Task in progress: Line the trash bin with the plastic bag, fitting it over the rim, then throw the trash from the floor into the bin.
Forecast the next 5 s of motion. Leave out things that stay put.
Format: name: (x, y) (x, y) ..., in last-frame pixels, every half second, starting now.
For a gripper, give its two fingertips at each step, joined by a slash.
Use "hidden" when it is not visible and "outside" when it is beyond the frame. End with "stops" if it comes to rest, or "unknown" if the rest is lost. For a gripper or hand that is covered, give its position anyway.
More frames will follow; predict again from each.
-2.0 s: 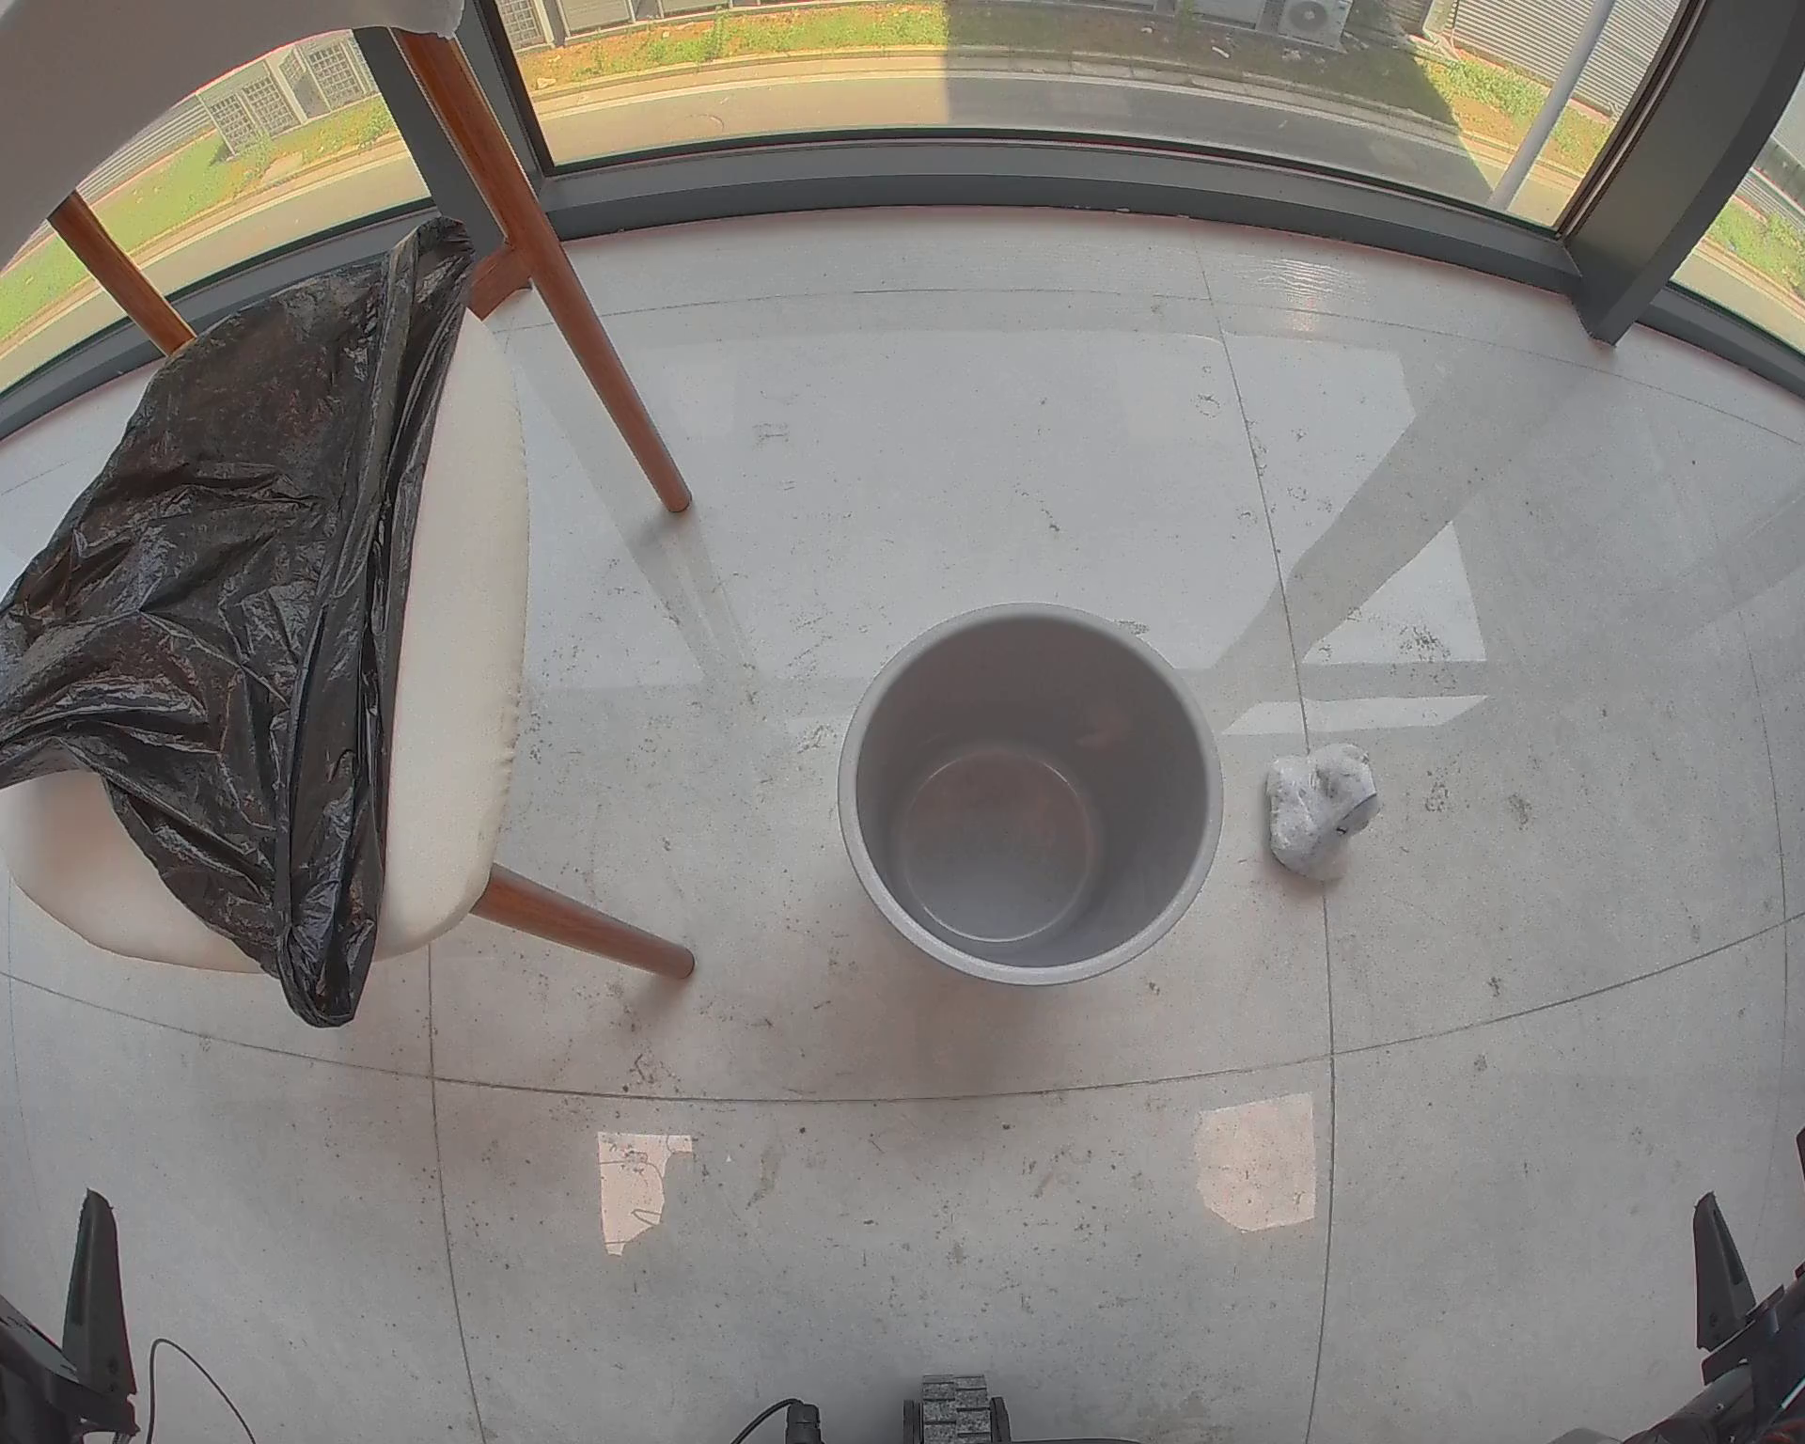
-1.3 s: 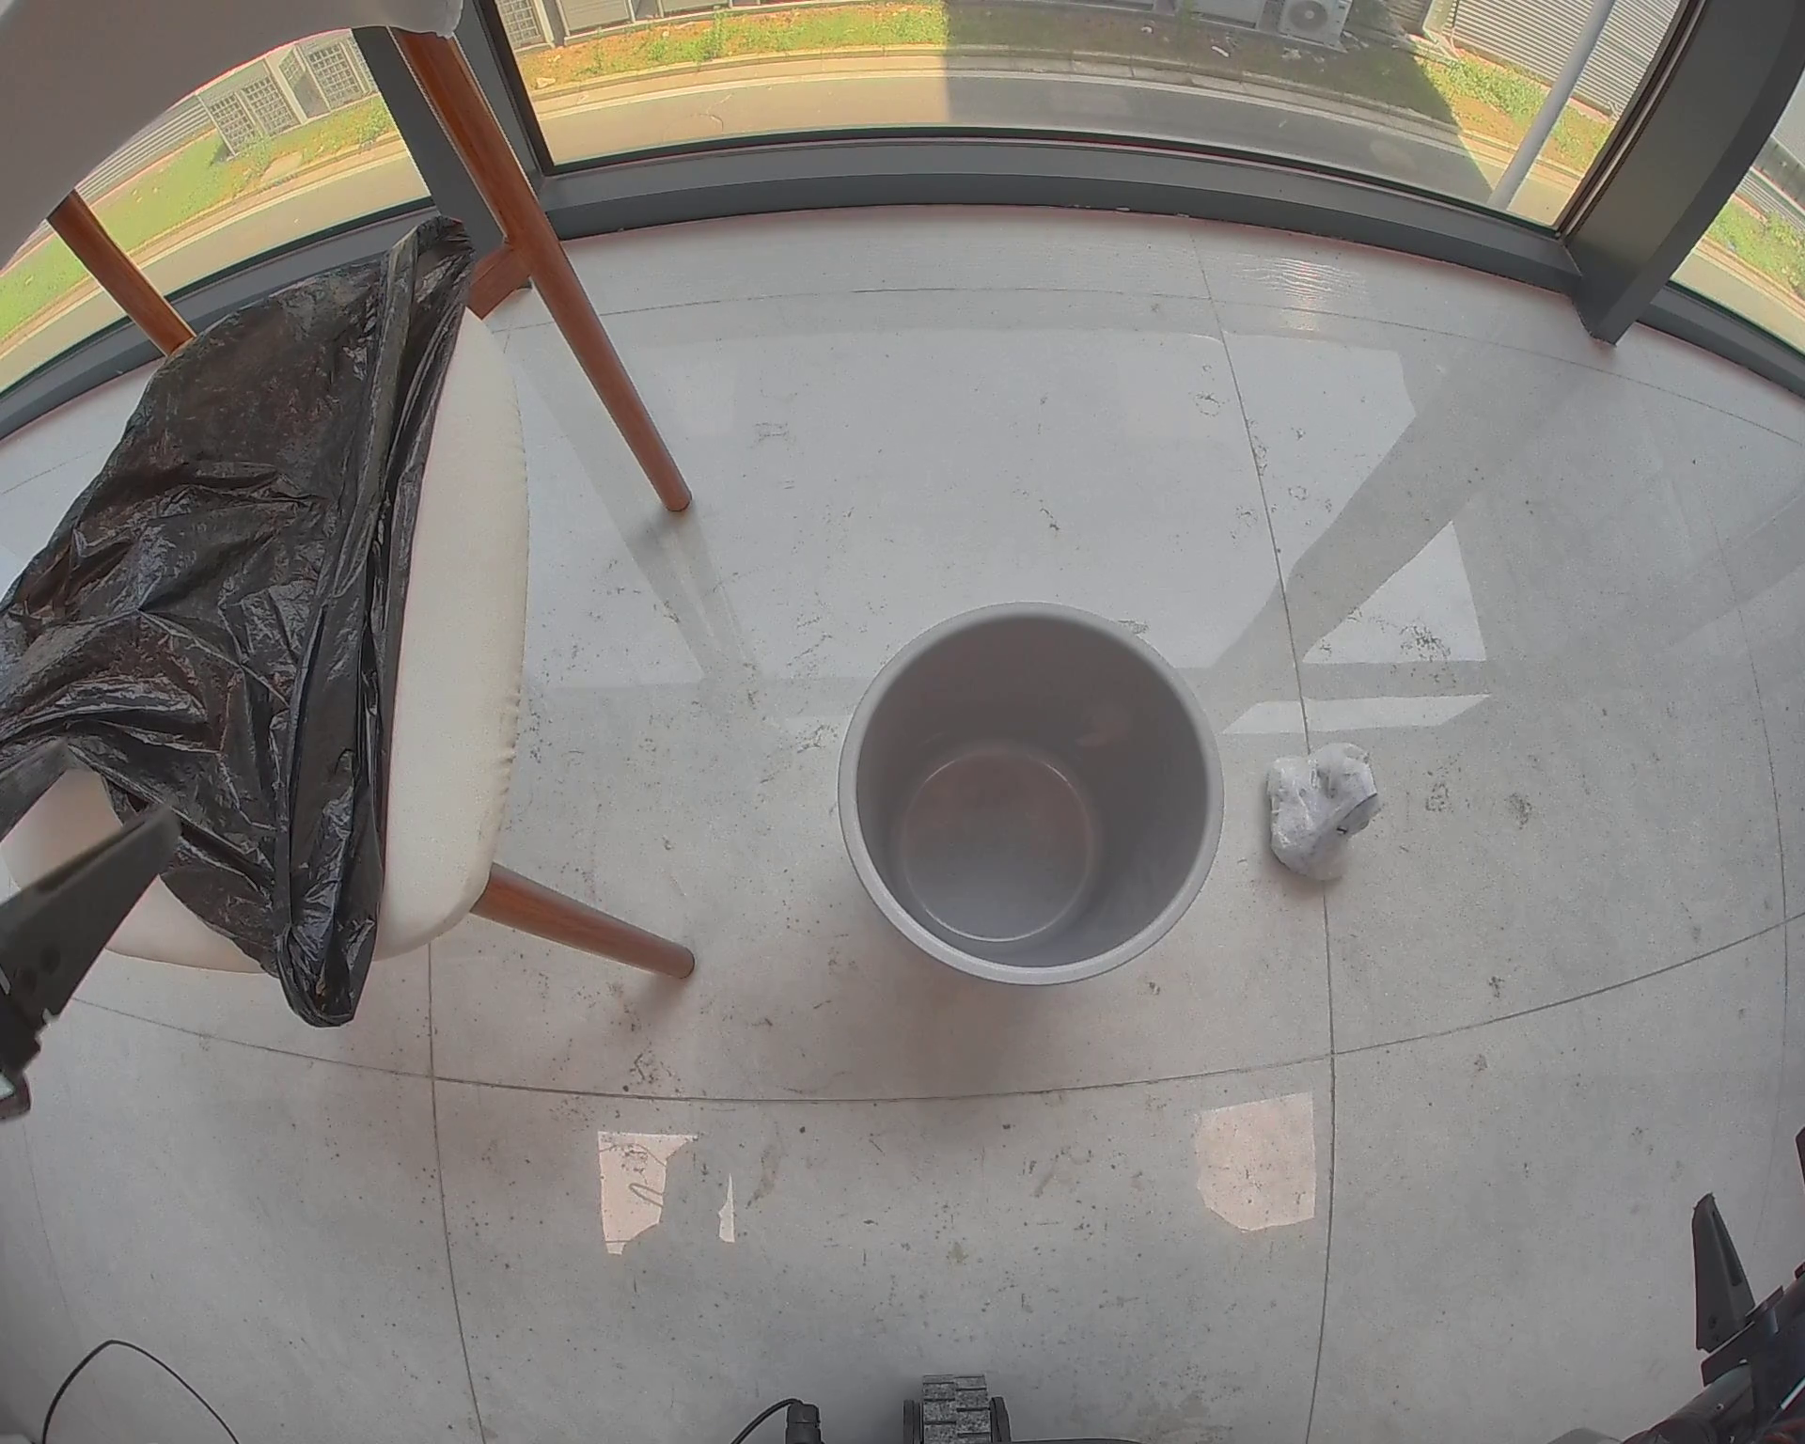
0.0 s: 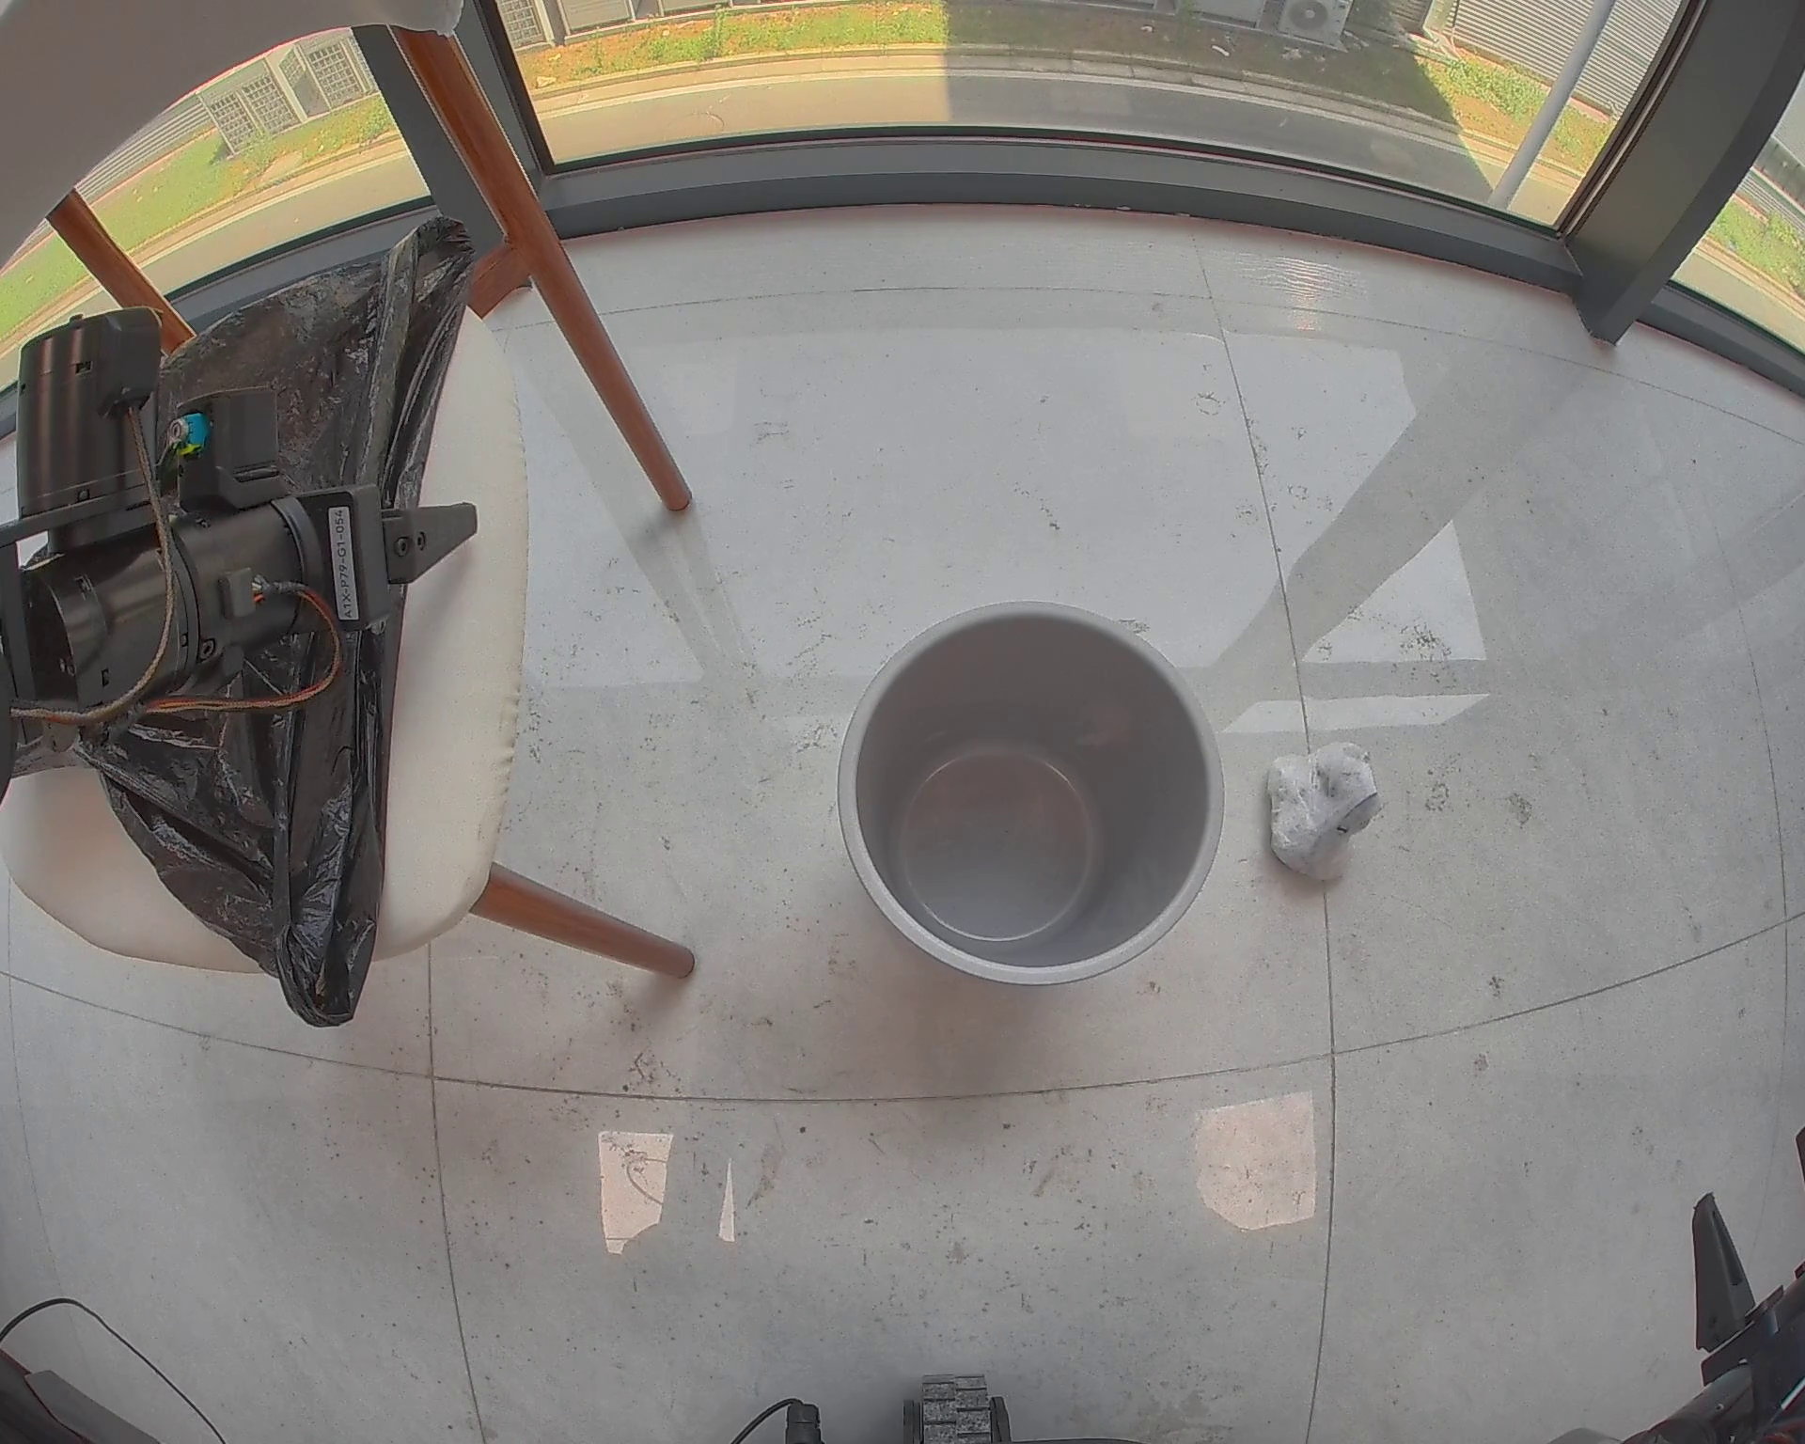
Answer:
black plastic bag: (248, 598) (284, 596) (353, 615) (451, 691) (682, 705) (1001, 749) (1235, 754) (1149, 640) (1110, 666) (1073, 721) (1007, 722)
robot's left gripper: (333, 535)/(465, 522) (394, 557)/(404, 556) (487, 575)/(497, 574) (626, 526)/(635, 517) (943, 497)/(958, 483) (1452, 551)/(1471, 540) (1346, 586)/(1358, 579) (1228, 495)/(1237, 489) (1204, 553)/(1212, 548) (1138, 644)/(1146, 642) (1048, 676)/(1056, 674)

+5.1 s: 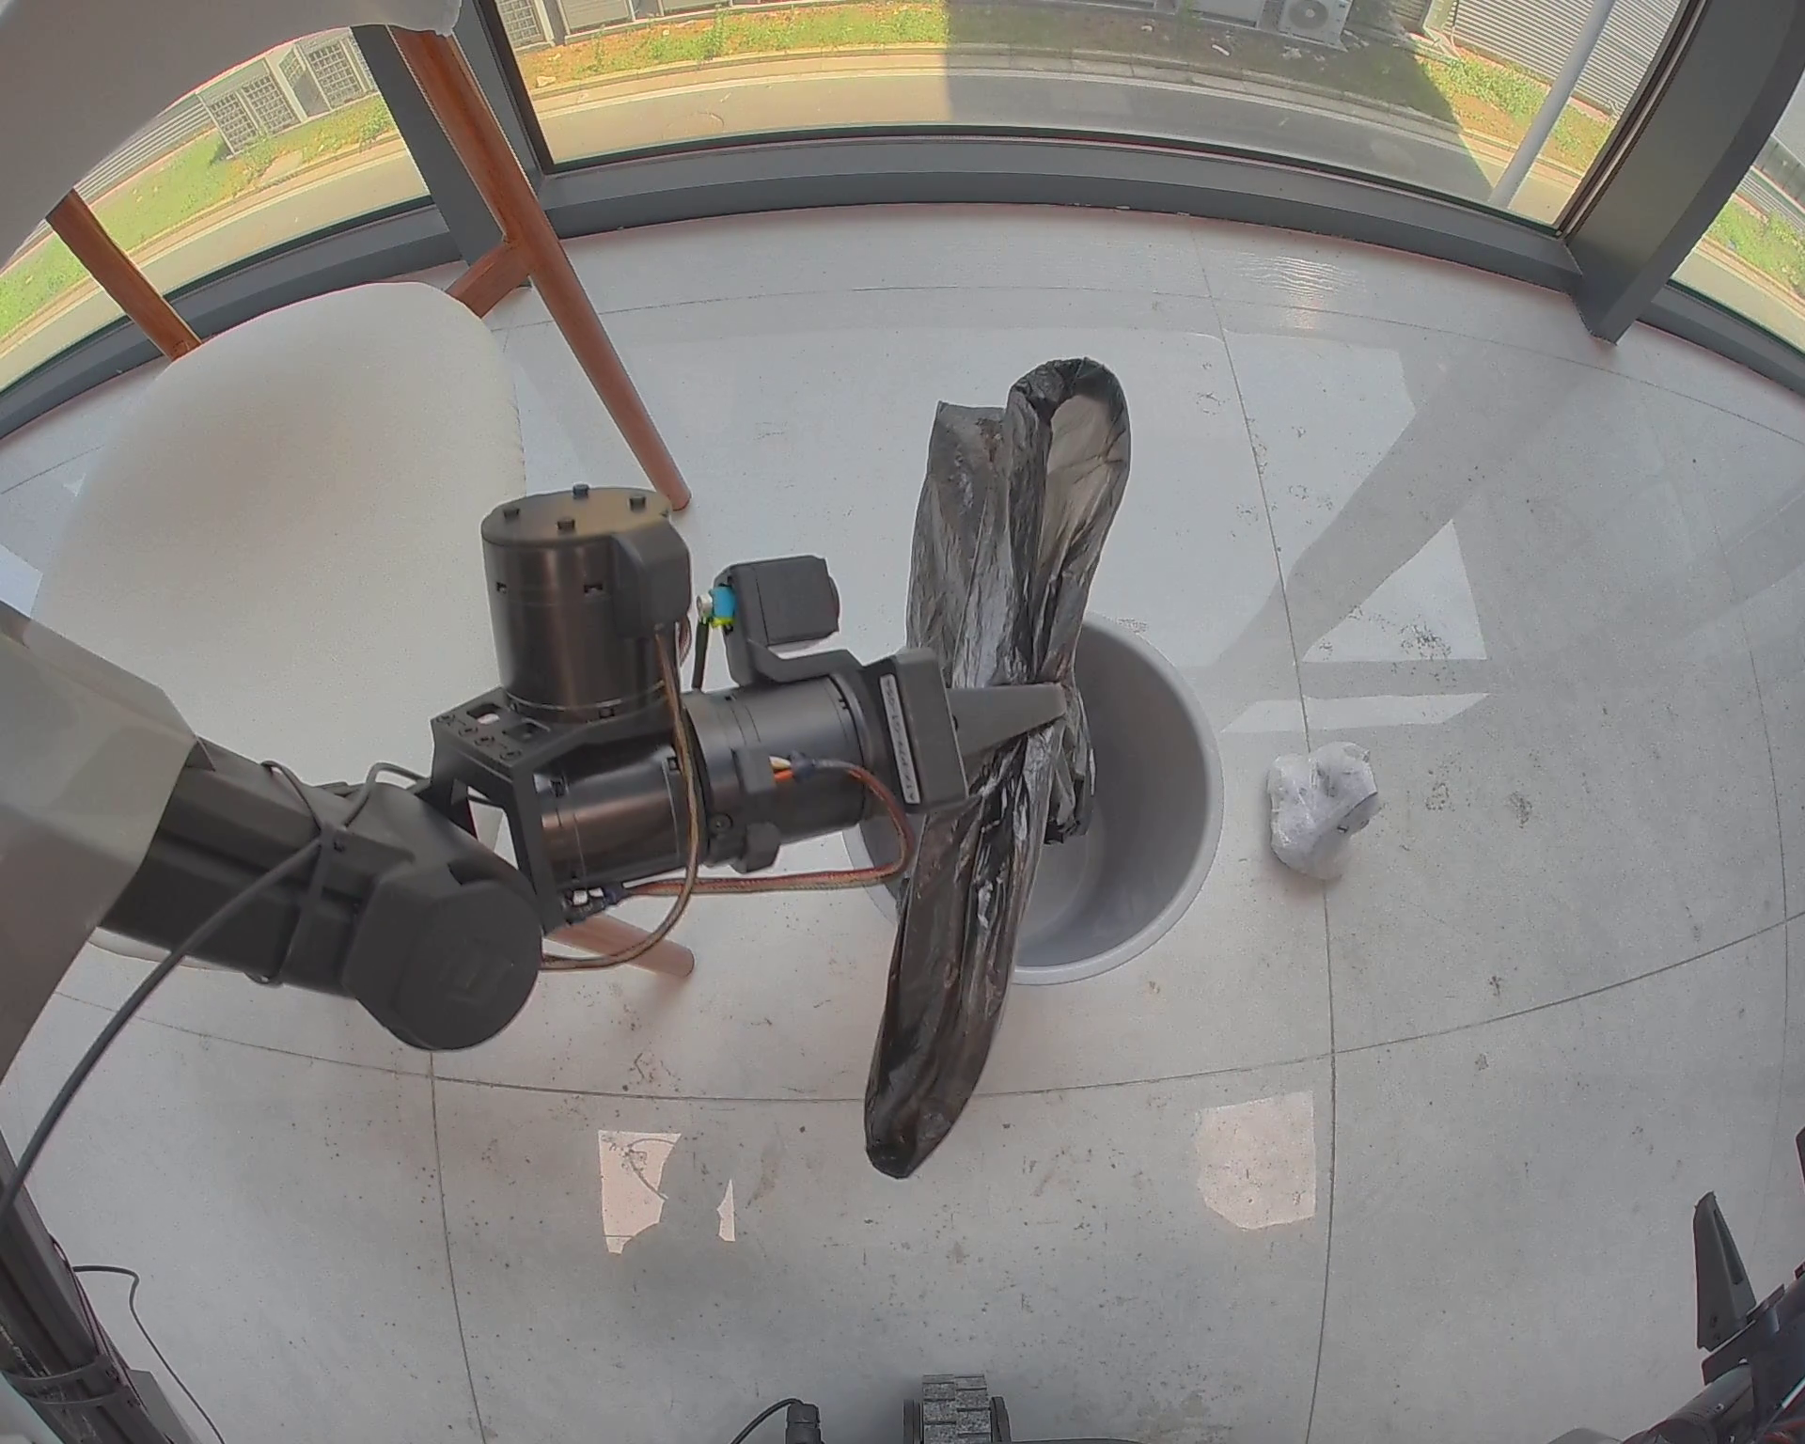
black plastic bag: (993, 719) (1001, 812) (1049, 832) (1072, 842) (1096, 852) (1114, 860) (1106, 864) (1079, 857) (1055, 827) (1079, 796) (1088, 791)
robot's left gripper: (1043, 696)/(1051, 694) (1031, 881)/(1042, 881) (1090, 894)/(1102, 894) (1156, 907)/(1169, 909) (1172, 935)/(1184, 938) (1171, 930)/(1183, 934) (1167, 938)/(1180, 942) (1143, 884)/(1156, 887) (1070, 813)/(1120, 823) (963, 765)/(1145, 793) (1009, 821)/(1068, 831)
robot's right gripper: (1705, 1203)/(1800, 1142) (1706, 1202)/(1800, 1142) (1803, 1039)/outside (1555, 814)/(1592, 857) (1208, 768)/(1297, 824) (1206, 785)/(1299, 836) (1197, 795)/(1232, 813) (1169, 760)/(1174, 762) (1132, 739)/(1137, 739) (1153, 707)/(1158, 707) (1159, 691)/(1164, 692)

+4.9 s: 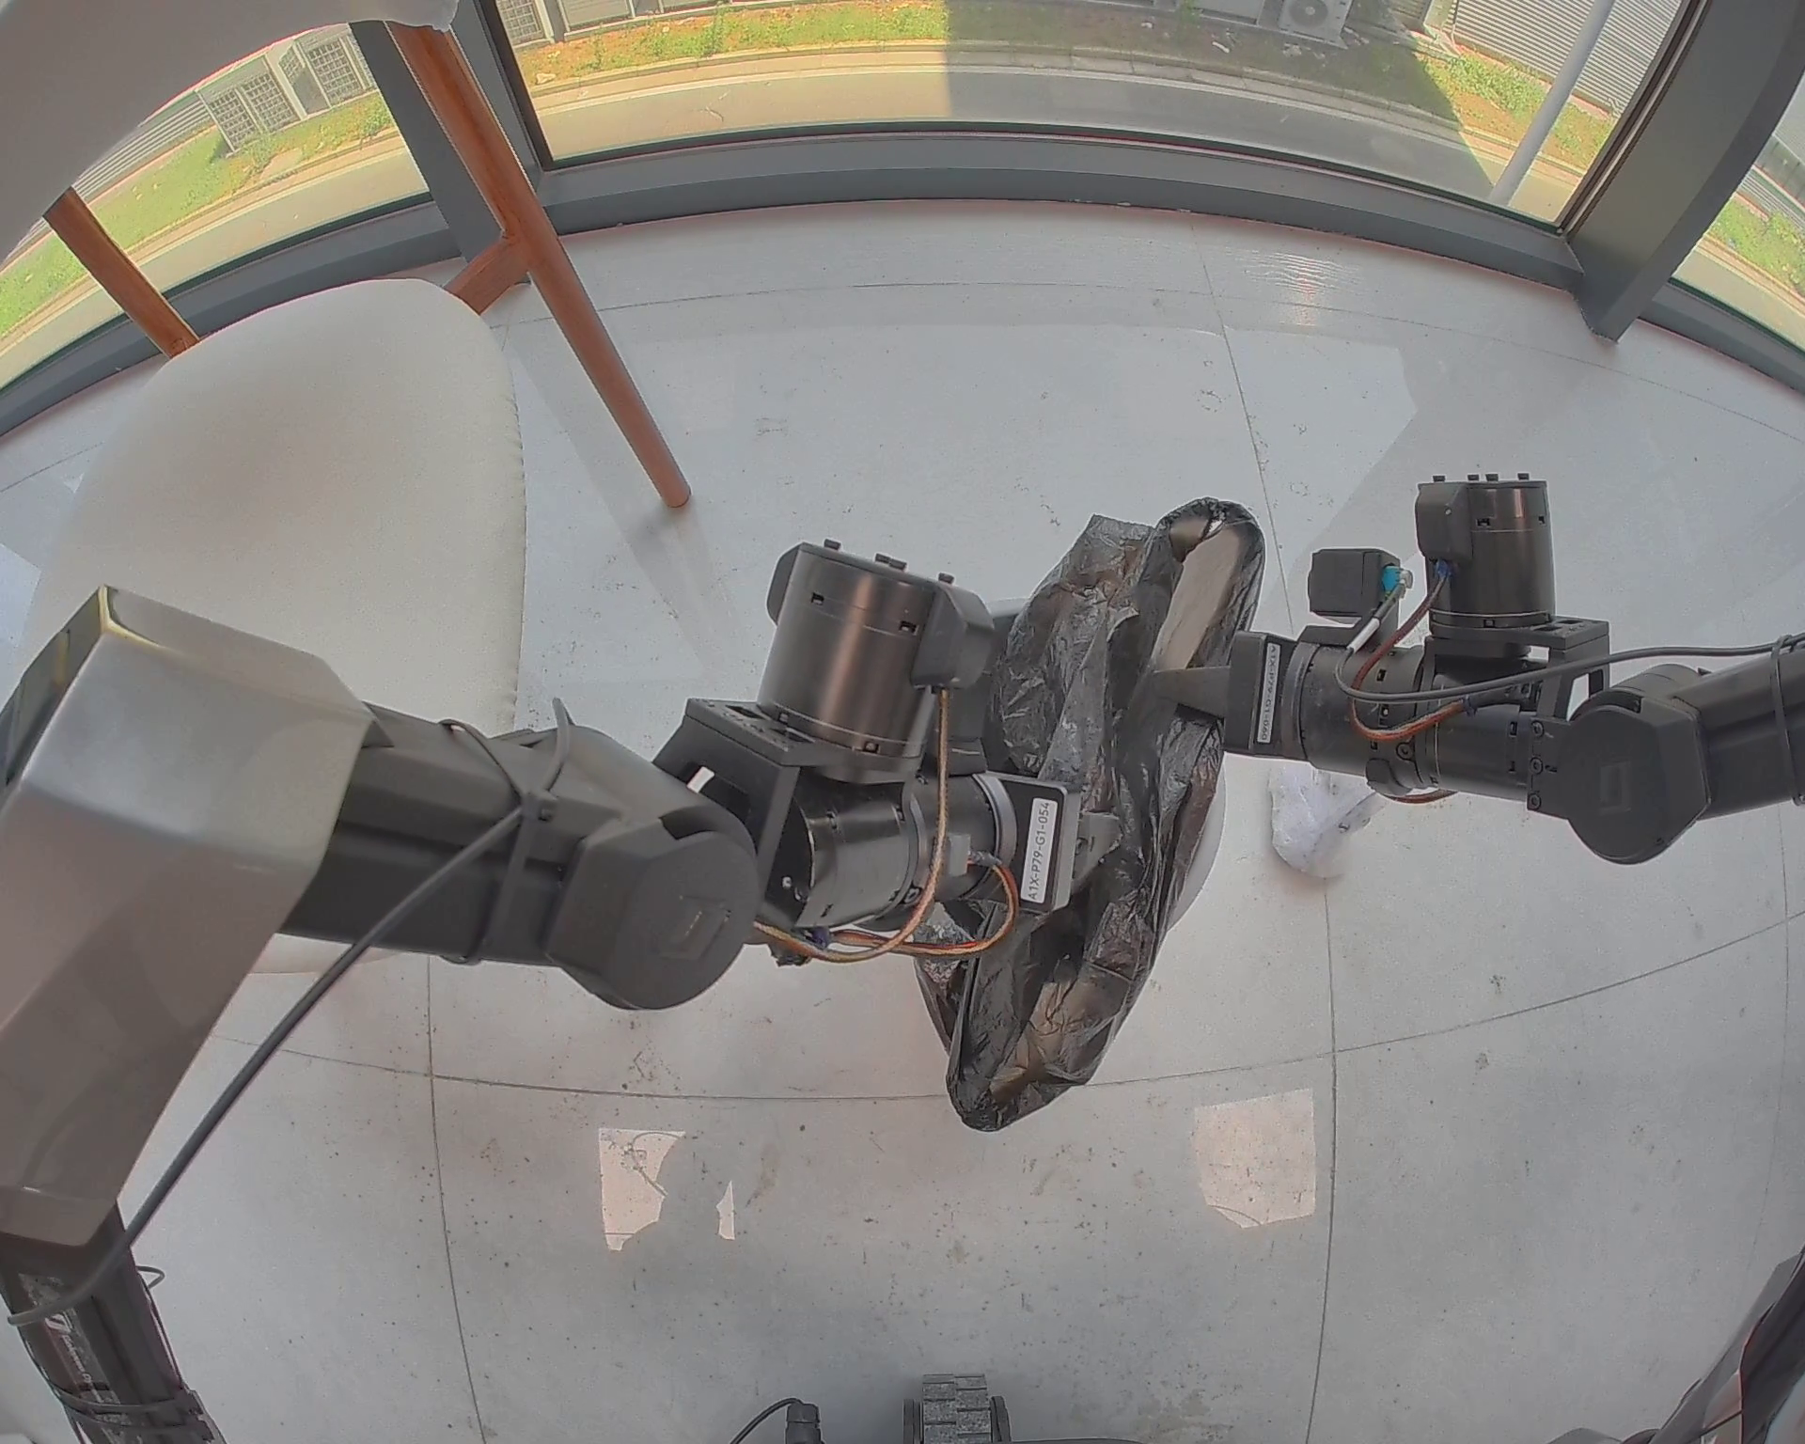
black plastic bag: (1086, 790) (1094, 795) (1079, 753) (1065, 724) (1042, 762) (1040, 764) (1037, 766) (1033, 768) stops
robot's left gripper: (970, 803)/(1100, 824) (1033, 805)/(1041, 806) (920, 637)/(928, 636) (889, 570)/(897, 569) (826, 585)/(833, 584) (828, 565)/(835, 564) (780, 597)/(874, 593) (731, 710)/(887, 716) (775, 740)/(903, 747) (803, 777)/(810, 777) (829, 807)/(836, 808)
robot's right gripper: (1157, 693)/(1162, 694) (1178, 709)/(1183, 710) (1238, 726)/(1243, 725) (1250, 680)/(1254, 680) (1245, 705)/(1249, 704) (1207, 684)/(1289, 670) (1251, 756)/(1340, 736) (1281, 792)/(1370, 767) (1282, 792)/(1371, 765) (1230, 865)/(1322, 831) (1145, 864)/(1248, 848)

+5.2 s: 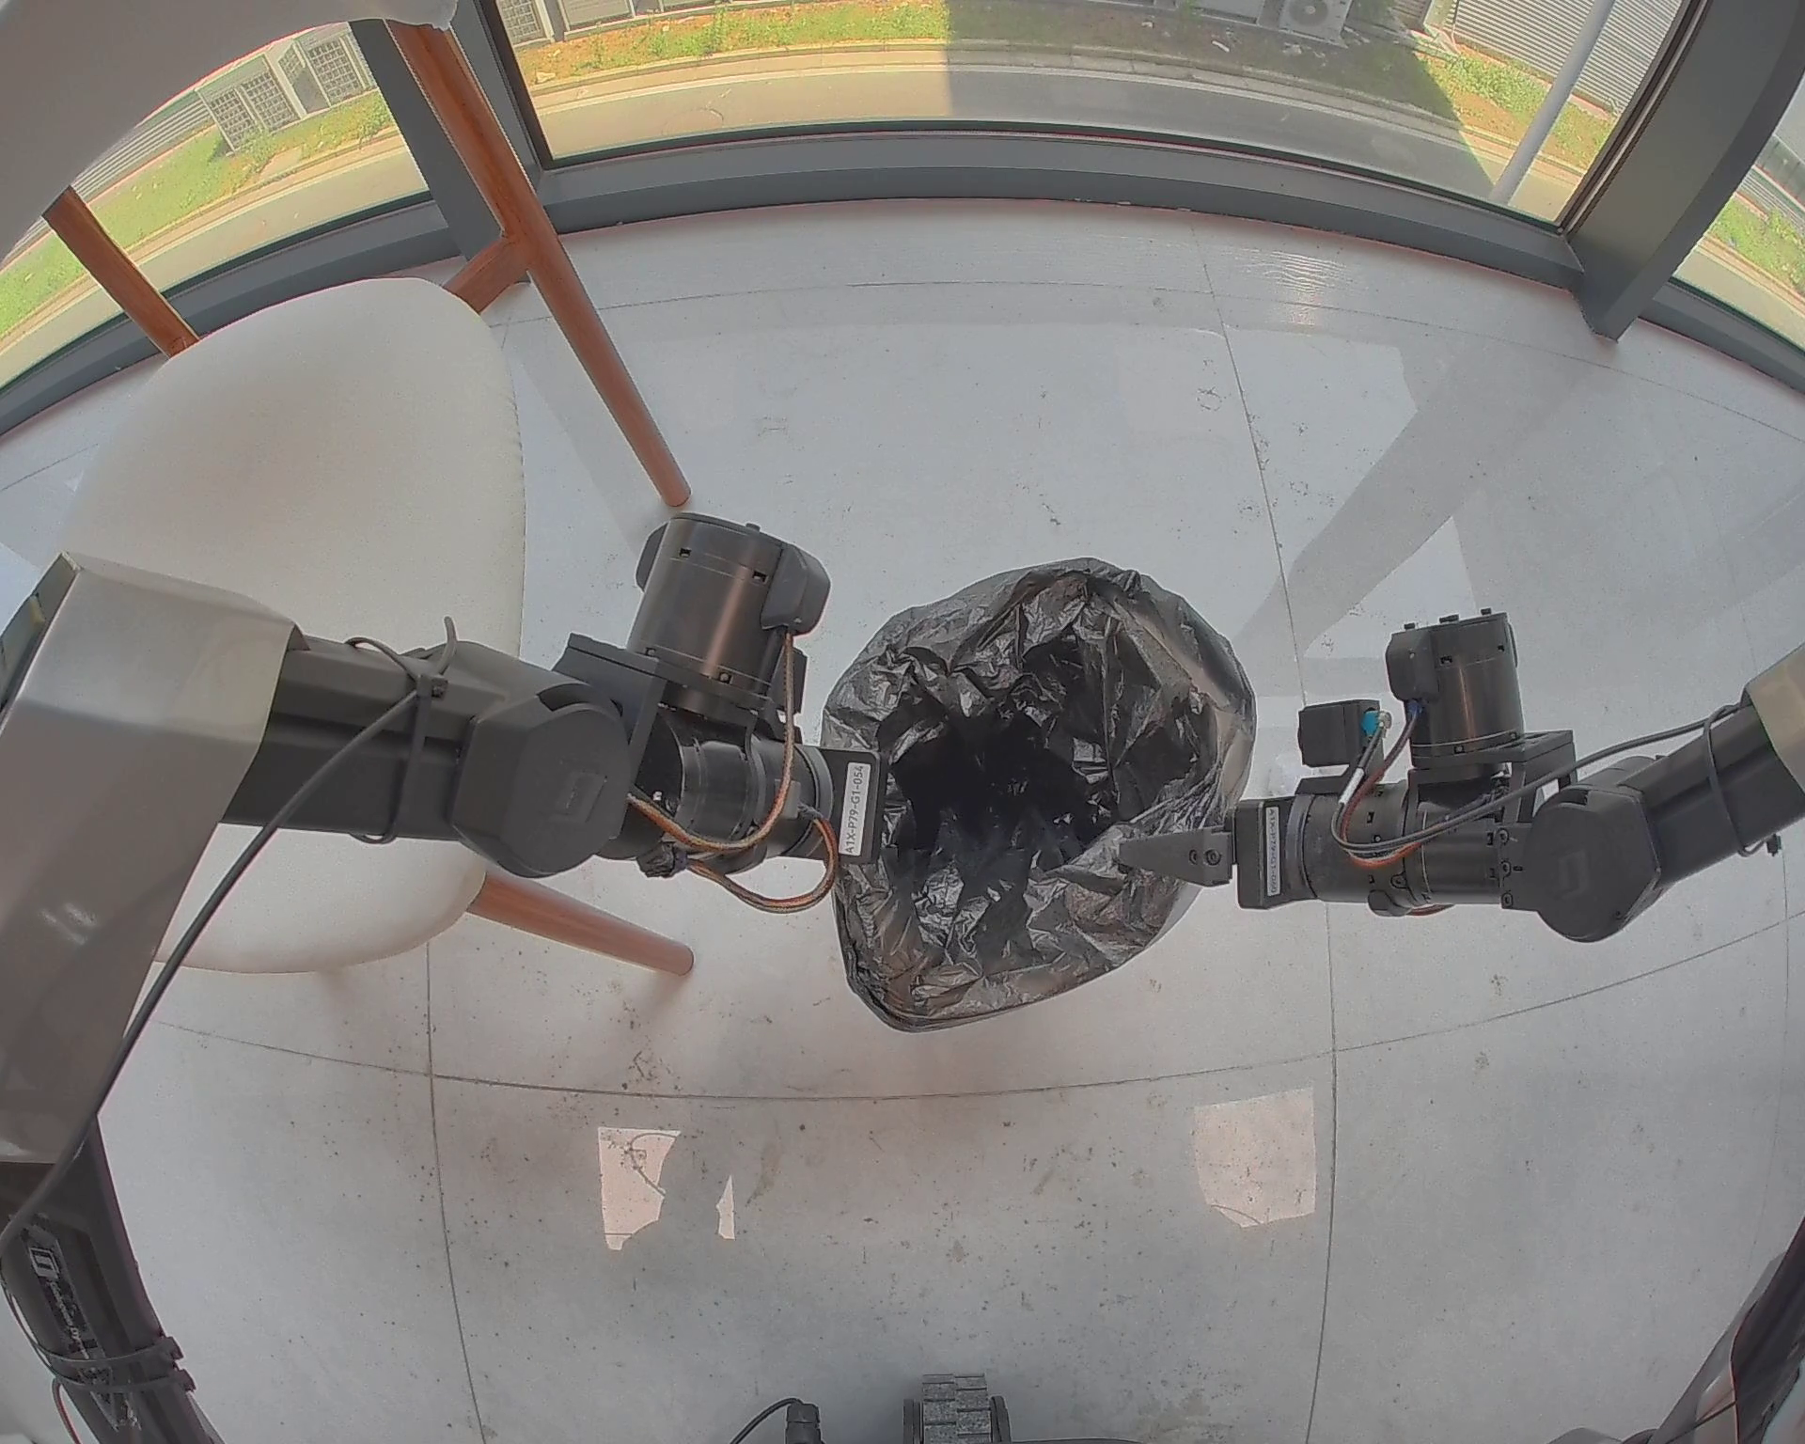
black plastic bag: (1029, 781) (1017, 792) (1029, 790) (1019, 795) (1011, 799) (1007, 809) (1010, 871) (1010, 900) (1010, 917) stops
crumpled white paper: (1320, 809) (1320, 809) (1320, 809) (1320, 809) (1320, 809) (1320, 815) (1323, 857) (1323, 877) (1323, 888) (1334, 850) (1267, 840)
robot's left gripper: (829, 804)/(836, 805) (828, 799)/(836, 799) (807, 808)/(814, 808) (802, 818)/(810, 819) (697, 766)/(850, 773) (656, 643)/(841, 643) (610, 548)/(810, 557) (626, 592)/(844, 610) (597, 541)/(819, 546) (581, 512)/(803, 508) (571, 506)/(792, 498)
robot's right gripper: (1127, 857)/(1232, 843) (1174, 861)/(1179, 860) (1210, 870)/(1216, 869) (1187, 924)/(1294, 897) (1309, 876)/(1411, 864) (1398, 863)/(1491, 869) (1386, 871)/(1475, 877) (1342, 867)/(1429, 872) (1299, 859)/(1385, 861) (1340, 863)/(1349, 863) (1359, 698)/(1368, 701)

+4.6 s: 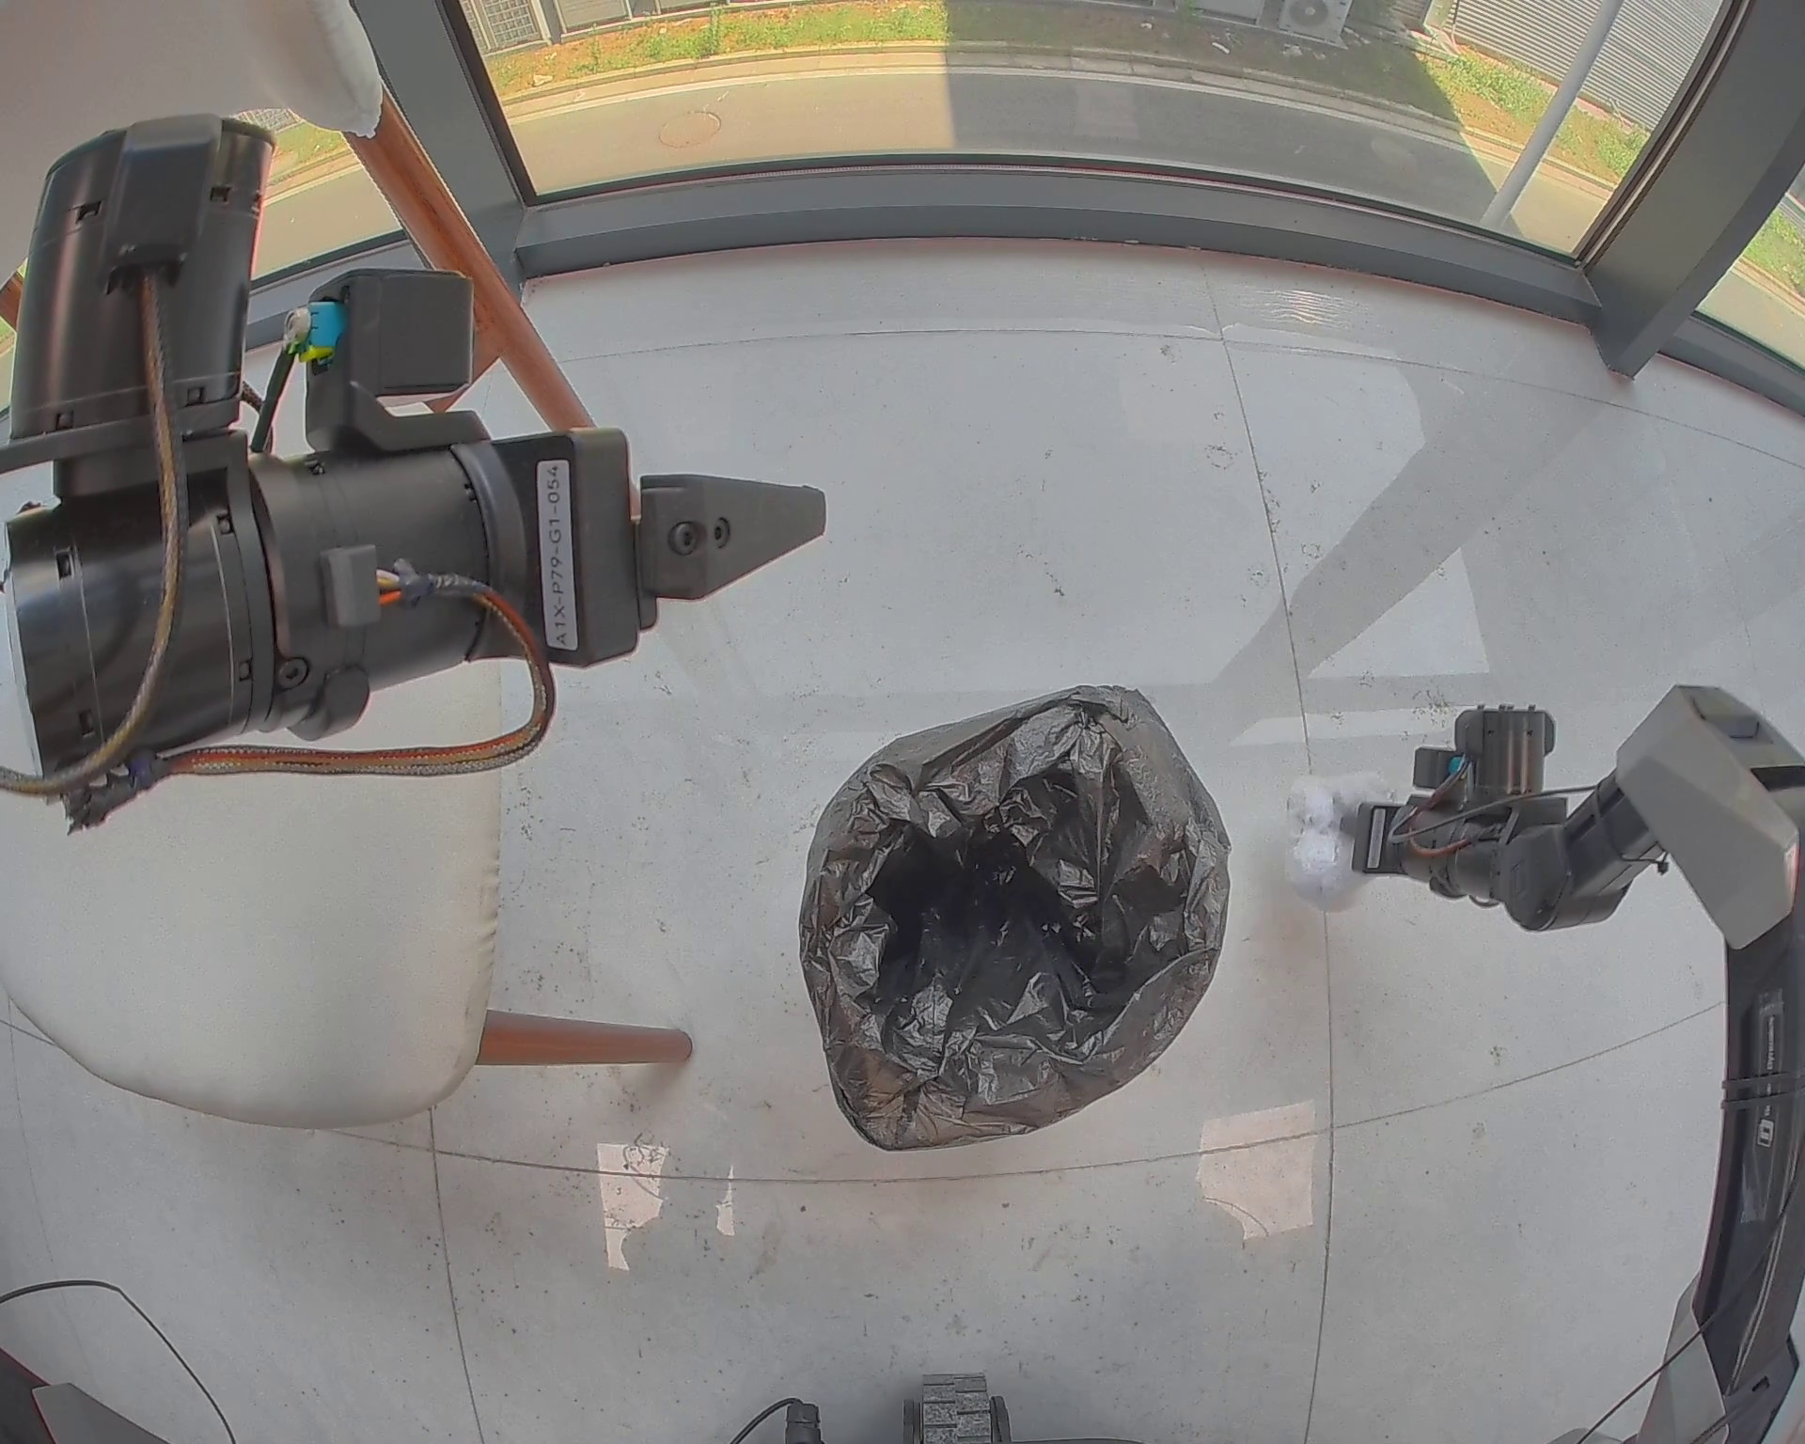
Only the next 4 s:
crumpled white paper: (1337, 840) (1249, 840) (1158, 850) (1071, 891) (1052, 902) (1032, 913) stops
robot's left gripper: (579, 513)/(802, 510) (568, 498)/(789, 487) (559, 492)/(777, 478) (507, 495)/(720, 468) (162, 556)/(298, 450) (10, 992)/(97, 933) (97, 1204)/(216, 1264) (108, 1227)/(240, 1300) unknown
robot's right gripper: (1348, 827)/(1357, 827) (1327, 692)/(1336, 696) (1175, 839)/(1187, 840) (1153, 810)/(1263, 832) (1426, 673)/(1510, 732) (1693, 908)/(1760, 928) (1706, 1180)/(1797, 1127) (1704, 1204)/(1799, 1143) unknown

